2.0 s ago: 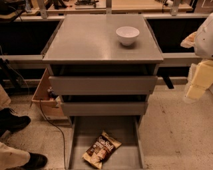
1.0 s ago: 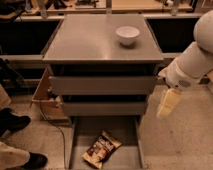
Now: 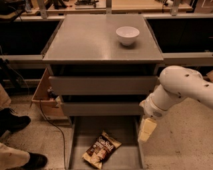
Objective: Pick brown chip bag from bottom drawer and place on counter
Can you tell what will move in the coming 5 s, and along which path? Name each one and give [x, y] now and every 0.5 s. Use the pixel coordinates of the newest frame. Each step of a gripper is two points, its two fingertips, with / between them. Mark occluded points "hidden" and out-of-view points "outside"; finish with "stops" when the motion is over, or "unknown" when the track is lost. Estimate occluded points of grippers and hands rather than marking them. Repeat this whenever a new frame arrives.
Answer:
robot gripper: [141, 142]/[140, 105] [137, 145]/[140, 112] [132, 146]/[139, 119] [126, 148]/[133, 124] [122, 152]/[128, 132] [118, 152]/[125, 132] [113, 152]/[121, 133] [111, 153]/[119, 134] [107, 153]/[113, 133] [104, 151]/[109, 136] [104, 148]/[106, 139]

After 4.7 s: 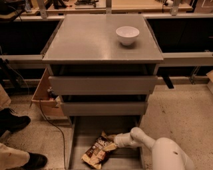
brown chip bag: [100, 150] [99, 151] [102, 151] [106, 151] [111, 151] [118, 150] [121, 147] [121, 141] [124, 127] [127, 114] [129, 103]
robot gripper: [103, 150]/[108, 137] [104, 147]/[106, 140] [107, 145]/[109, 142] [113, 145]/[114, 142] [120, 146]/[121, 143] [128, 143]/[129, 140] [130, 139]/[132, 136] [131, 133]/[133, 130] [135, 119]/[137, 115] [139, 104]/[141, 100] [142, 92]/[144, 88]

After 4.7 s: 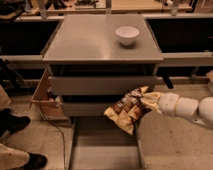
brown chip bag: [128, 110] [130, 100] [131, 91] [131, 76] [129, 52] [116, 37] [102, 31] [91, 32] [85, 33] [82, 34] [79, 36]
robot gripper: [141, 99]/[142, 96] [143, 88]/[144, 84] [145, 77]/[147, 72] [146, 60]/[148, 56] [141, 35]/[144, 30] [127, 21]/[129, 16] [112, 14]/[114, 9] [99, 16]/[101, 12] [93, 19]/[95, 15] [89, 21]/[91, 17] [85, 23]/[88, 19]

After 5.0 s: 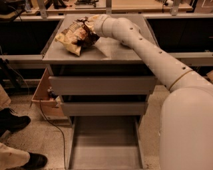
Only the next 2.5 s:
robot gripper: [85, 23]/[88, 19] [84, 29]/[94, 14] [83, 35]/[101, 10] [89, 40]/[109, 5] [100, 44]/[119, 7] [122, 47]/[137, 7]

